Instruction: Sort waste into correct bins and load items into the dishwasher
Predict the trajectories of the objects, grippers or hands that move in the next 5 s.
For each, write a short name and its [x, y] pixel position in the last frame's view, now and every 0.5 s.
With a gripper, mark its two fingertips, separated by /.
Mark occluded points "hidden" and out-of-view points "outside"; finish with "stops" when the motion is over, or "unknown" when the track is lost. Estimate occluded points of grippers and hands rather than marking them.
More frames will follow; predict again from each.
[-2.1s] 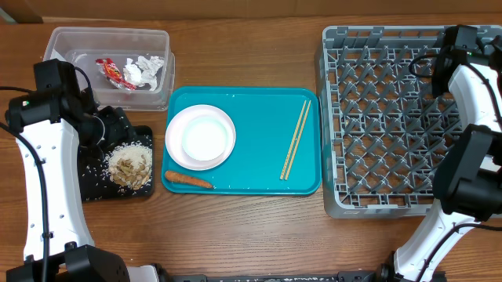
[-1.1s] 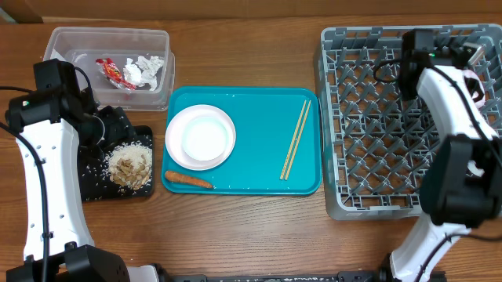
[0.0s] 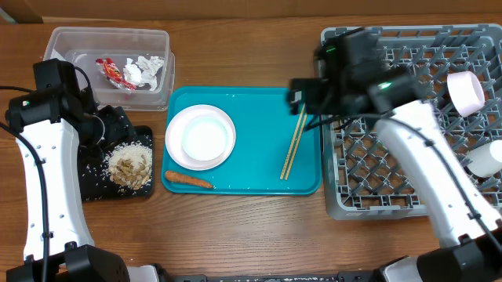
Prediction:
wooden chopstick: [293, 139] [293, 139] [293, 139] [293, 139] [292, 139] [289, 139] [289, 144] [315, 111] [342, 121] [345, 133] hidden
robot's right gripper: [285, 100]/[324, 100] [264, 104]/[303, 108] [260, 130]/[296, 136] [261, 137]/[294, 144] [266, 143]/[294, 149] [282, 152]/[287, 153] [289, 159]/[290, 159] [322, 125]/[322, 125] [347, 136]/[347, 136] [337, 139]/[358, 136] [293, 121]/[330, 118]

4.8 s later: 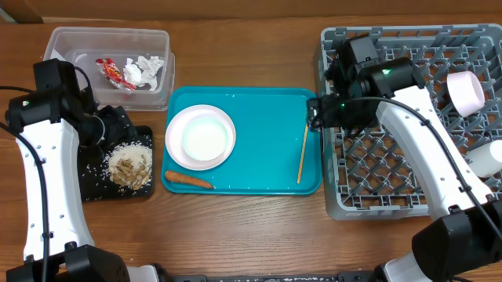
wooden chopstick: [304, 143] [304, 143] [304, 143] [304, 143] [300, 142] [295, 143] [301, 146] [330, 139] [347, 138] stops
robot's right gripper: [308, 124]/[346, 120] [280, 128]/[318, 124] [283, 148]/[318, 147] [280, 157]/[314, 155] [289, 156]/[304, 155] [295, 157]/[297, 157] [297, 157]/[297, 157] [342, 125]/[342, 125] [348, 149]/[353, 149] [329, 118]/[353, 118] [256, 119]/[277, 113]

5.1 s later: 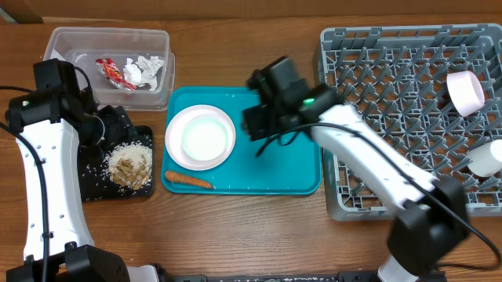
white bowl: [205, 138] [204, 140] [207, 141] [233, 110] [338, 63] [436, 53] [451, 72] [447, 79] [450, 77] [437, 77] [411, 90]
robot's right gripper: [242, 128]/[262, 121] [219, 145]/[233, 140] [227, 144]/[228, 144] [237, 127]/[237, 127] [363, 57]/[364, 57] [460, 59]/[460, 59] [458, 88]/[458, 88] [459, 84]/[459, 84] [457, 82]/[457, 82] [444, 83]/[444, 83] [400, 88]/[414, 86]

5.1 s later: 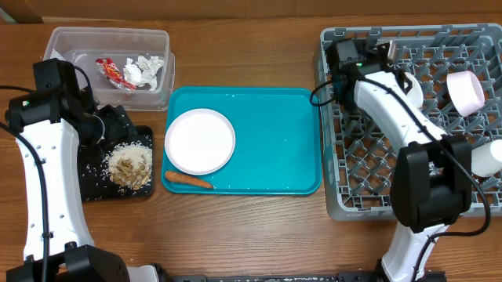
pale pink plate: [200, 141] [200, 141] [200, 141] [204, 144] [239, 114] [315, 70] [361, 66] [373, 78] stops
robot's left gripper: [106, 151]/[135, 133] [106, 151]/[135, 133] [106, 151]/[135, 132] [106, 151]/[135, 132] [106, 151]/[135, 132] [106, 151]/[135, 132] [106, 151]/[135, 132] [106, 151]/[135, 132] [106, 151]/[135, 132] [124, 148]/[154, 131] [162, 166]/[196, 144]
robot's right gripper: [394, 89]/[409, 88] [308, 83]/[335, 83] [233, 129]/[253, 124] [239, 141]/[239, 141] [270, 119]/[270, 119] [365, 58]/[366, 58] [418, 76]/[418, 77] [386, 89]/[387, 89] [323, 105]/[361, 104] [366, 97]/[410, 111] [388, 111]/[429, 130]

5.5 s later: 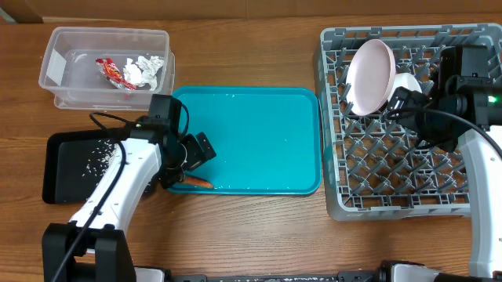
carrot: [188, 181] [188, 181] [189, 181] [189, 177] [183, 166] [154, 149] [90, 159] [91, 175] [89, 175] [89, 175] hidden
robot's left gripper: [180, 177]/[211, 156] [181, 187]/[209, 164] [179, 189]/[206, 165] [185, 185]/[199, 171] [190, 180]/[194, 175] [153, 143]/[159, 139] [81, 163]/[85, 157] [92, 180]/[96, 175] [81, 184]/[99, 163] [133, 128]/[171, 119] [139, 165]/[181, 157]
robot's right gripper: [387, 114]/[428, 133] [387, 115]/[428, 134] [387, 115]/[428, 134] [387, 115]/[428, 134] [386, 115]/[428, 134] [386, 116]/[428, 135] [386, 118]/[428, 137] [386, 120]/[428, 138] [386, 117]/[428, 136] [320, 92]/[358, 94] [342, 126]/[381, 132]

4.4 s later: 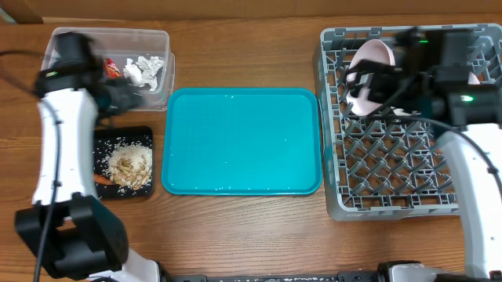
robot's left gripper: [110, 118]/[145, 102] [141, 165]/[183, 157] [125, 182]/[171, 176] [122, 198]/[169, 194] [122, 201]/[169, 196] [122, 201]/[169, 196] [122, 201]/[169, 196] [122, 201]/[169, 196] [122, 201]/[169, 196] [120, 204]/[168, 198] [134, 182]/[176, 178]
robot's right gripper: [338, 79]/[375, 85] [337, 122]/[376, 128] [364, 144]/[404, 151] [376, 155]/[419, 162] [378, 155]/[422, 161] [363, 159]/[406, 155] [359, 158]/[402, 152] [356, 161]/[398, 155] stops

